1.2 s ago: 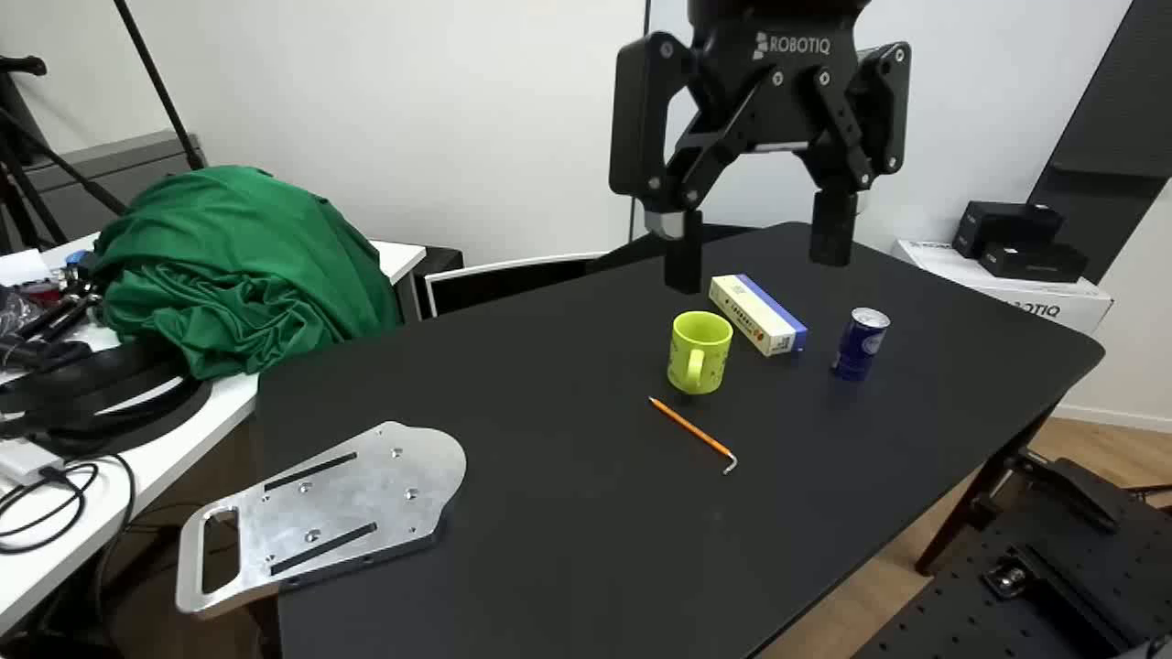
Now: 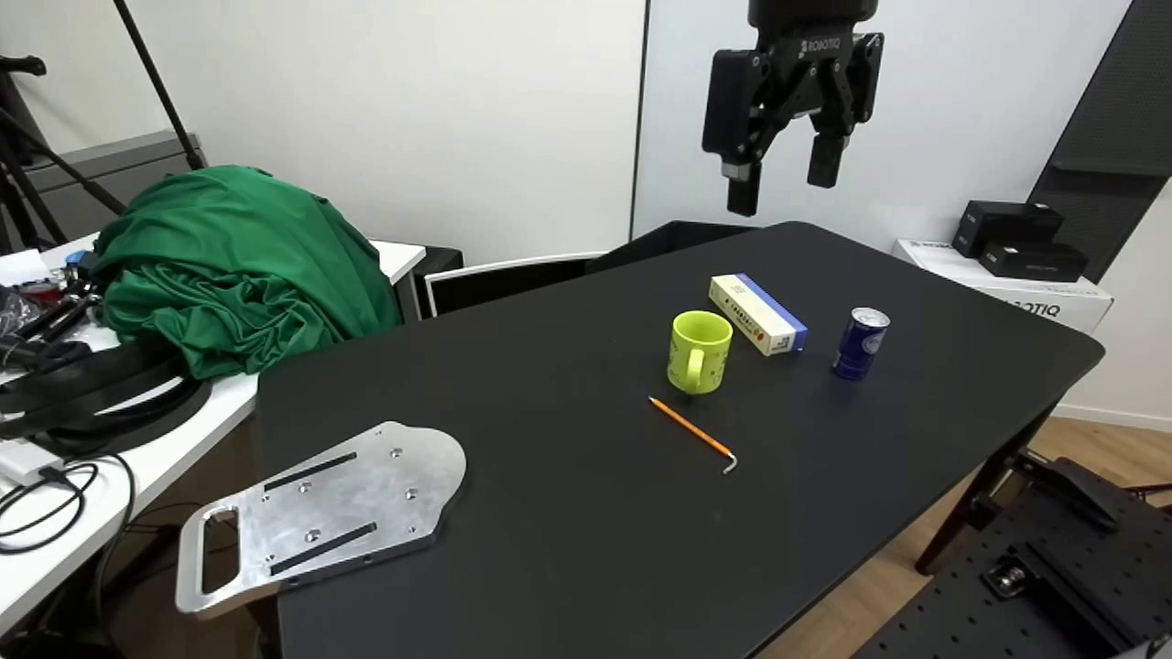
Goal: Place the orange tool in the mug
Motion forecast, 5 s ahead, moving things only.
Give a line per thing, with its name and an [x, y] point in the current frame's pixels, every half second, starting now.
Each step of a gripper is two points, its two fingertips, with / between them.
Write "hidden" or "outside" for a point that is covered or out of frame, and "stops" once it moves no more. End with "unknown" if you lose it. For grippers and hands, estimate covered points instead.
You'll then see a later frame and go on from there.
gripper: [815, 182]/[743, 207] [808, 224]/[755, 236] [805, 217]/[752, 230] [787, 297]/[737, 317] [749, 319]/[706, 347] [744, 353]/[702, 382] [759, 400]/[717, 431] [749, 424]/[708, 456] [731, 435]/[698, 462] [722, 438]/[709, 448] [727, 453]/[718, 458]

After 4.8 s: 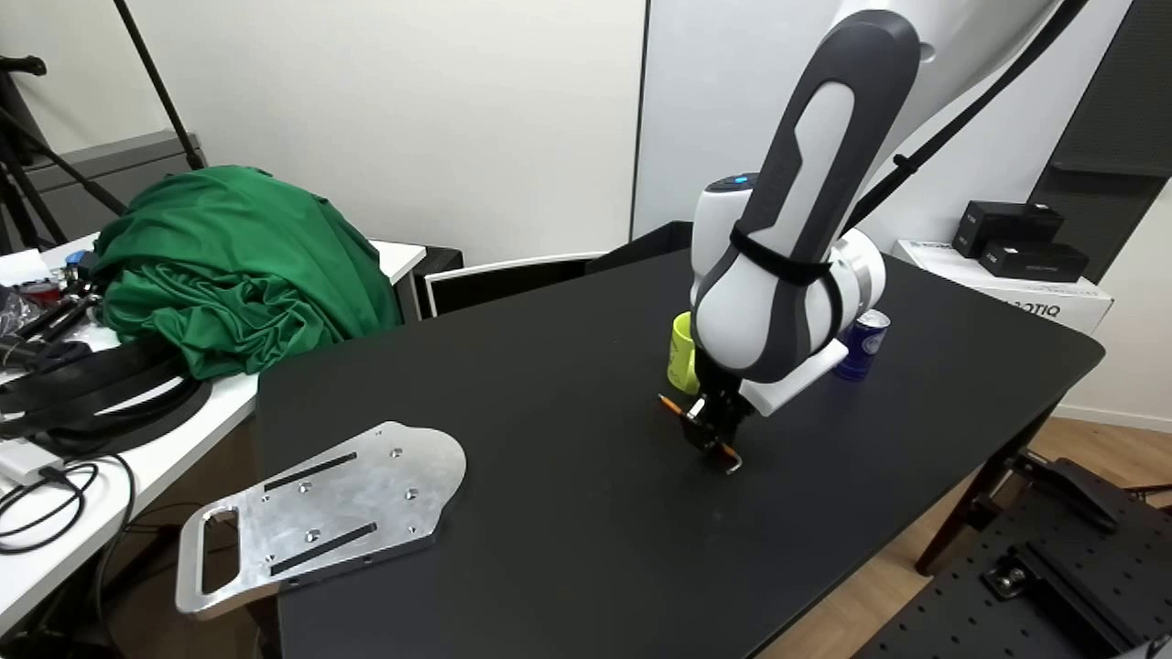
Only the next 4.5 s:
orange hex key: [701, 430] [713, 418] [724, 406] [734, 358] [739, 321] [742, 298] [739, 292] [735, 310] [734, 329] [721, 335]
gripper: [722, 442]/[714, 448] [735, 449]/[725, 454] [743, 421]/[731, 422] [762, 370]/[750, 368] [752, 315]/[740, 309] [752, 298]/[740, 291] [739, 300]/[728, 293] [732, 320]/[721, 313] [736, 338]/[726, 331] [744, 326]/[709, 304]

